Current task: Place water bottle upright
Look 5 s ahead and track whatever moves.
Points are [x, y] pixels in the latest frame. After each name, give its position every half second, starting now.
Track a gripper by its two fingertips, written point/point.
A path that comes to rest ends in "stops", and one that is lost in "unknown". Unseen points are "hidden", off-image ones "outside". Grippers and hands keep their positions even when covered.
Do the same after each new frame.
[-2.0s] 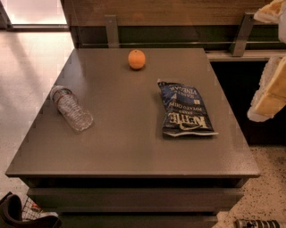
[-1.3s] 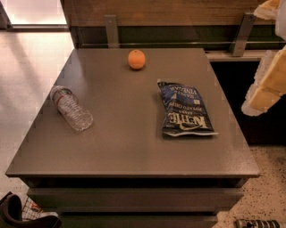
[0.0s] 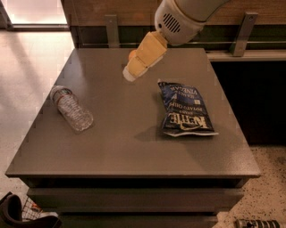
robot gripper: [128, 77]/[169, 26] [109, 76]/[151, 32] [105, 77]/[147, 36] [93, 80]/[146, 46] [80, 83]/[132, 51] [61, 95]/[116, 61] [45, 107]/[100, 73] [43, 109]/[98, 79] [47, 111]/[97, 85] [51, 113]/[96, 91] [57, 112]/[91, 95]

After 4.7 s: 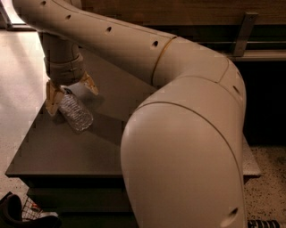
clear plastic water bottle: [71, 108] [74, 103] [75, 100] [74, 97] [74, 94] [76, 86] [73, 79] [66, 74] [58, 73] [52, 75] [49, 78]
robot gripper: [52, 114]/[96, 93] [60, 111]/[88, 96] [63, 107]/[86, 94] [62, 103]/[86, 89] [61, 99]/[85, 85] [65, 93]/[82, 78] [63, 88]/[78, 72] [57, 84]/[71, 67] [49, 84]/[63, 65] [43, 86]/[57, 66] [39, 89]/[55, 69]

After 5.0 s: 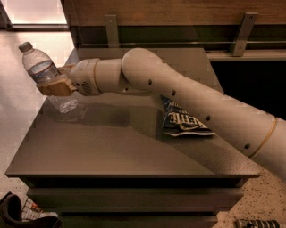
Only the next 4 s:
clear plastic water bottle: [49, 78] [43, 80] [46, 80] [53, 83] [55, 85] stops
robot gripper: [39, 89]/[55, 69] [32, 89]/[48, 72] [34, 90]/[51, 73] [40, 92]/[57, 75] [44, 94]/[61, 78] [45, 95]/[62, 80] stops

